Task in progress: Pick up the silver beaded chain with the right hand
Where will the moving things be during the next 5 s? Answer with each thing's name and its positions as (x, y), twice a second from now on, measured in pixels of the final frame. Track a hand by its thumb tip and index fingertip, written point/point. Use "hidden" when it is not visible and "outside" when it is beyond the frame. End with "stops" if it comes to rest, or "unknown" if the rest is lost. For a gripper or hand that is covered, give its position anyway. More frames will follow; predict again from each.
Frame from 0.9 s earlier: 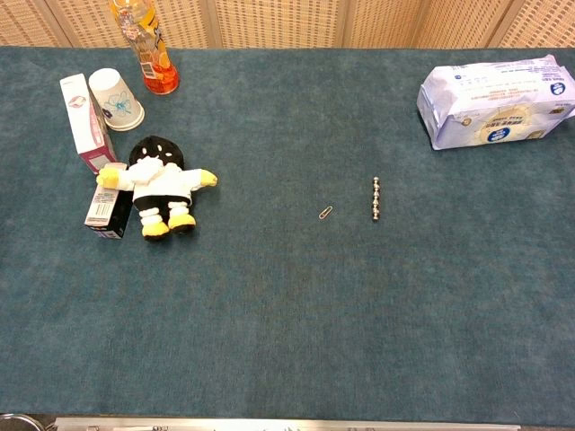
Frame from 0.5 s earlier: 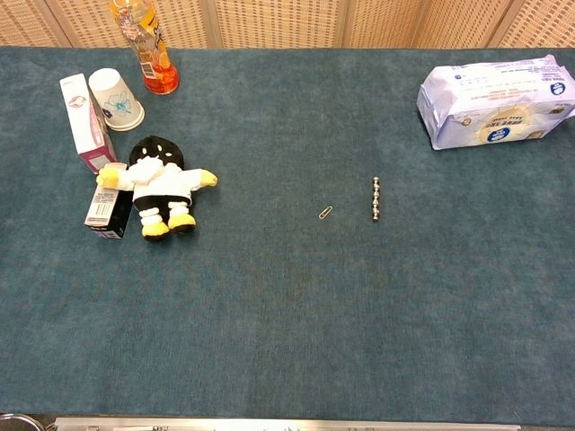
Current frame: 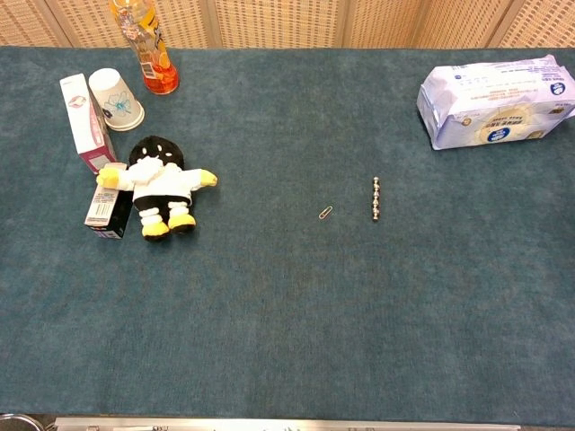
silver beaded chain: (376, 198) (376, 198) (376, 198) (376, 198) (376, 198) (376, 198) (377, 199) (376, 199) (378, 200) (376, 198) (356, 194)
right hand: outside (457, 150)/(438, 129) (408, 171)/(388, 154) (390, 203)/(369, 189) (389, 222)/(370, 208) (389, 220)/(371, 207) (385, 220)/(373, 209) (382, 218)/(371, 208) (381, 218)/(373, 210) (378, 216)/(373, 208) (357, 213)/(353, 202)

